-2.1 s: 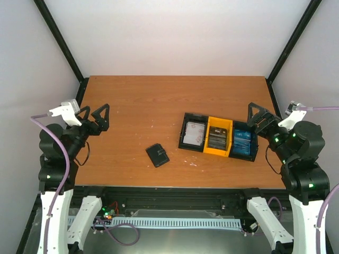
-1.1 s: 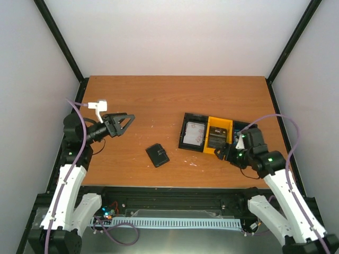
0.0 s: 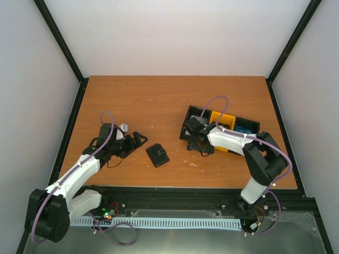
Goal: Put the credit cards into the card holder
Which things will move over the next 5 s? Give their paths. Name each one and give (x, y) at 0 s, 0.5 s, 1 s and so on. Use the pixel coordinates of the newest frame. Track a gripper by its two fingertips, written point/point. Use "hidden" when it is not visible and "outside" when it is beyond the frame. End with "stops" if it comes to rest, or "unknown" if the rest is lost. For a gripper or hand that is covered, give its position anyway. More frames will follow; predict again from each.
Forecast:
black card holder: (157, 155) (157, 155) (157, 155) (157, 155) (155, 152) (154, 141) (154, 120) (158, 120) (158, 118) (160, 111) (164, 102)
robot's left gripper: (135, 148)/(147, 139) (139, 156)/(147, 147) (148, 162)/(155, 156) (151, 158)/(157, 153) (154, 156)/(158, 152) (158, 140)/(159, 140) (153, 119)/(154, 121) (158, 117)/(159, 119) (158, 117)/(158, 118) (152, 101)/(160, 117) (143, 99)/(158, 111)
robot's right gripper: (192, 146)/(208, 148) (182, 140)/(196, 142) (165, 150)/(172, 151) (164, 157)/(167, 157) (159, 158)/(161, 158) (167, 141)/(175, 143) (168, 105)/(175, 118) (159, 105)/(166, 117) (162, 117)/(170, 127) (161, 114)/(162, 116) (169, 103)/(170, 104)

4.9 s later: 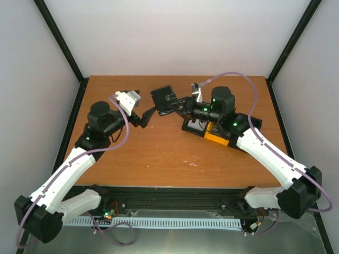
black card holder: (164, 100) (162, 108) (158, 111) (156, 121) (154, 136) (153, 141) (153, 140) (153, 139) (154, 139) (155, 141) (160, 145)
robot's left gripper: (140, 92)/(157, 108) (154, 113)/(158, 112) (156, 117)/(156, 113) (155, 115)/(155, 115) (153, 137)/(154, 137) (152, 141)/(153, 141) (152, 141)/(153, 141) (151, 139)/(152, 139) (153, 140)/(153, 139) (151, 141)/(156, 140) (144, 149)/(157, 146)
robot's right gripper: (168, 104)/(169, 105) (164, 112)/(165, 112) (162, 114)/(163, 114) (161, 120)/(165, 123) (160, 128)/(170, 130) (153, 137)/(163, 138) (161, 140)/(164, 140) (166, 139)/(175, 139) (159, 139)/(167, 139) (164, 139)/(164, 139) (166, 145)/(167, 145)

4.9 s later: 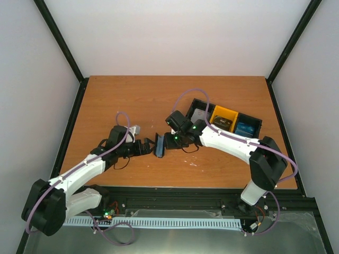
black card holder: (159, 145) (162, 146) (166, 148) (170, 149) stops
robot's left gripper: (143, 148)/(157, 145) (146, 148)/(157, 146) (148, 149)/(158, 146) (153, 149)/(159, 148) (158, 148)/(162, 147) (161, 149)/(164, 148) (161, 150)/(165, 148) (164, 150)/(168, 148) (169, 146)/(173, 145) (179, 148)/(183, 148) (186, 150)/(188, 151)
robot's right gripper: (167, 145)/(168, 145) (168, 146)/(168, 146) (186, 149)/(186, 149) (188, 143)/(196, 142) (175, 140)/(182, 140) (177, 153)/(182, 153) (177, 154)/(182, 154) (177, 153)/(182, 154) (184, 145)/(189, 146) (197, 141)/(203, 143) (203, 138)/(209, 140)

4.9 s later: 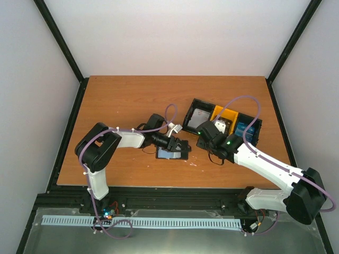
robot's left gripper: (185, 151)/(188, 151) (181, 143)/(184, 145) (165, 148)/(167, 147) (163, 151)/(165, 151) (162, 150)/(164, 150) (162, 150)/(164, 150) (160, 151)/(162, 151) (157, 144)/(162, 143) (157, 128)/(165, 126) (155, 124)/(164, 125) (150, 120)/(160, 122)
robot's right gripper: (202, 138)/(209, 141) (192, 136)/(196, 137) (176, 145)/(179, 146) (178, 151)/(185, 151) (177, 151)/(186, 150) (183, 149)/(187, 149) (194, 146)/(199, 146) (202, 124)/(209, 125) (214, 111)/(222, 113) (221, 120)/(230, 119) (212, 128)/(219, 126)

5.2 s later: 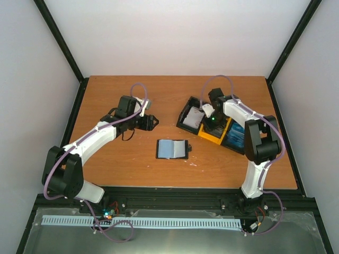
black and yellow three-bin card tray: (217, 125) (210, 123) (209, 122) (209, 122) (209, 122) (209, 122) (210, 121) (211, 120) (212, 120) stops
robot's right gripper: (205, 131)/(211, 127) (200, 119)/(208, 114) (206, 122)/(214, 117) (209, 121)/(215, 117) (209, 120)/(216, 116) (209, 120)/(215, 117) (210, 119)/(216, 116) (213, 119)/(219, 116) (214, 118)/(219, 115) (217, 115)/(221, 113) (221, 112)/(223, 111)

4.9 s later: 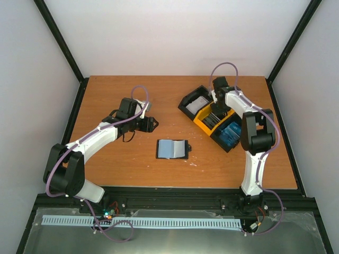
black credit card: (217, 114) (218, 114) (219, 114) (219, 114) (218, 109) (197, 122) (180, 140) (176, 145) (175, 146) stops
robot's left gripper: (148, 122)/(158, 124) (148, 122)/(158, 124) (148, 122)/(158, 124) (148, 122)/(158, 124) (148, 122)/(158, 124) (149, 125)/(162, 125) (152, 144)/(162, 140) (155, 149)/(160, 147) (155, 149)/(159, 148) stops
robot's right gripper: (220, 112)/(222, 111) (221, 113)/(224, 111) (224, 110)/(226, 109) (226, 114)/(227, 113) (225, 104)/(225, 104) (195, 125)/(196, 125) (180, 145)/(181, 146) (178, 147)/(178, 147) (175, 149)/(176, 149) (177, 149)/(177, 149) (173, 150)/(174, 150)

